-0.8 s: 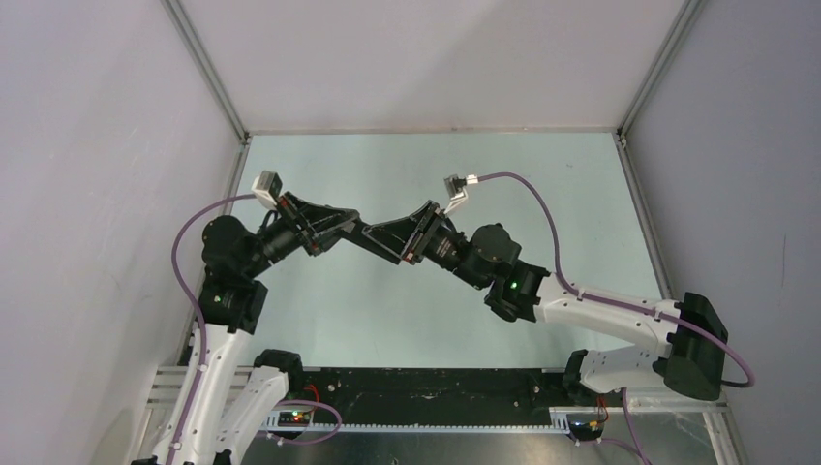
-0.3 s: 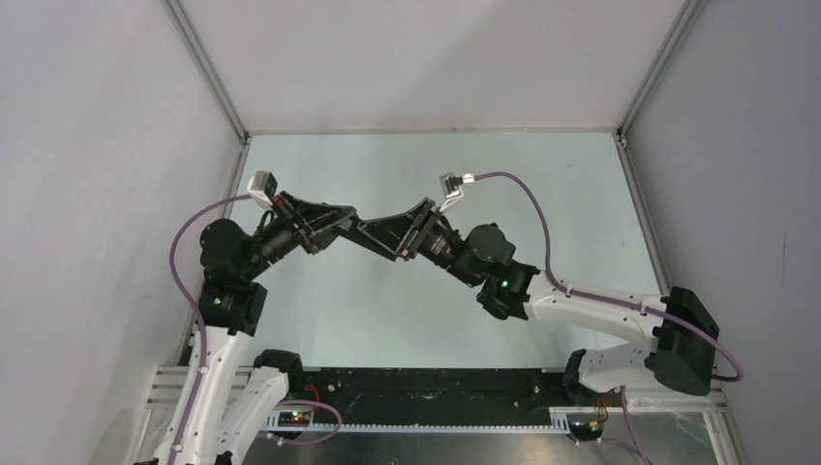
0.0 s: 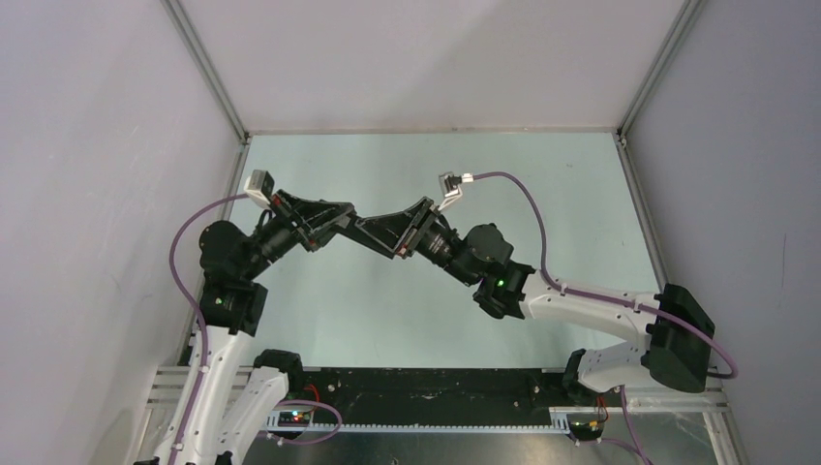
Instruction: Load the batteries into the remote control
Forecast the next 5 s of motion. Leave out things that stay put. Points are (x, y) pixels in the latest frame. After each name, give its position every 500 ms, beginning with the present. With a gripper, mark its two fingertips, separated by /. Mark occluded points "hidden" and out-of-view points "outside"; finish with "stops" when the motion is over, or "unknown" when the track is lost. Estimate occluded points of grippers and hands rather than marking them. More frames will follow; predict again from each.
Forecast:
black remote control: (359, 234) (366, 241) (366, 243) (364, 262) (363, 272) (362, 265) (362, 261) (358, 265) (359, 267) (354, 268) (350, 270)
robot's left gripper: (355, 208)/(354, 205) (363, 214)/(362, 211) (367, 220)/(367, 219) (370, 239)/(370, 239) (369, 252)/(369, 253) (363, 242)/(365, 246) (351, 237)/(360, 232) (352, 239)/(362, 232) (356, 243)/(363, 239) (359, 244)/(366, 243) (355, 243)/(360, 251)
robot's right gripper: (356, 222)/(358, 223) (358, 228)/(371, 232) (375, 257)/(387, 249) (368, 291)/(374, 280) (366, 301)/(367, 297) (364, 289)/(365, 287) (362, 281)/(365, 278) (361, 280)/(365, 277) (364, 281)/(368, 278) (352, 294)/(382, 269) (355, 306)/(371, 276)

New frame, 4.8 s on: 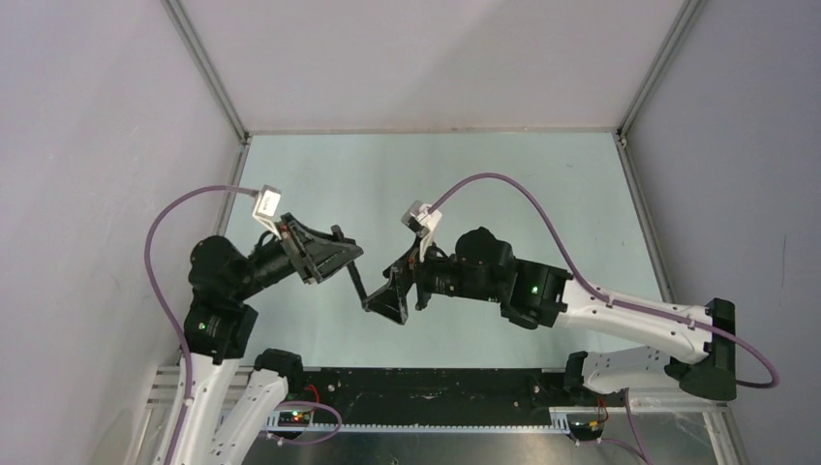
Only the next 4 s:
black remote control: (350, 268) (348, 274) (347, 279) (353, 277) (418, 269) (472, 267) (485, 270) stops
robot's left gripper: (356, 240)/(362, 245) (356, 248)/(360, 257) (355, 251)/(359, 261) (348, 242)/(358, 267) (290, 244)/(323, 236) (285, 256)/(319, 246) (289, 262)/(323, 251) (289, 264)/(323, 252) (276, 269)/(310, 259)
robot's right gripper: (362, 303)/(382, 274) (343, 306)/(351, 277) (337, 303)/(338, 290) (337, 297)/(339, 286) (409, 283)/(424, 280) (474, 274)/(490, 276) (476, 275)/(494, 278) (478, 261)/(512, 269) (568, 254)/(601, 271)

